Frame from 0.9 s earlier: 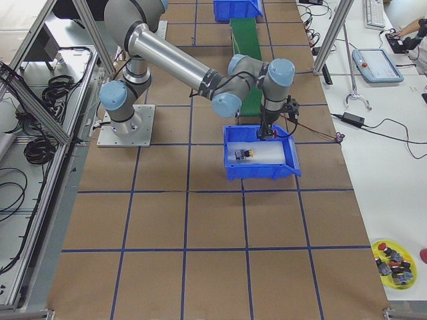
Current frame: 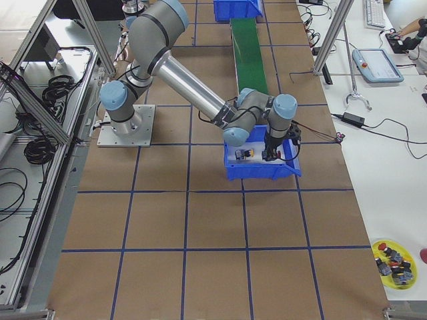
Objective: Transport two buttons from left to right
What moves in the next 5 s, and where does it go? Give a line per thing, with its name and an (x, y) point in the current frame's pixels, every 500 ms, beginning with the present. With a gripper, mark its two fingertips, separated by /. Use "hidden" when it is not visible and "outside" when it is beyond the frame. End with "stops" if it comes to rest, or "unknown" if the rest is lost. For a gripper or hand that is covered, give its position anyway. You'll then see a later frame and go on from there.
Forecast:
robot's right gripper: (267, 153)/(268, 160) (266, 154)/(267, 162) (267, 148)/(270, 163) (275, 127)/(279, 144) (269, 78)/(274, 94) (243, 48)/(243, 64) (232, 43)/(232, 57) stops

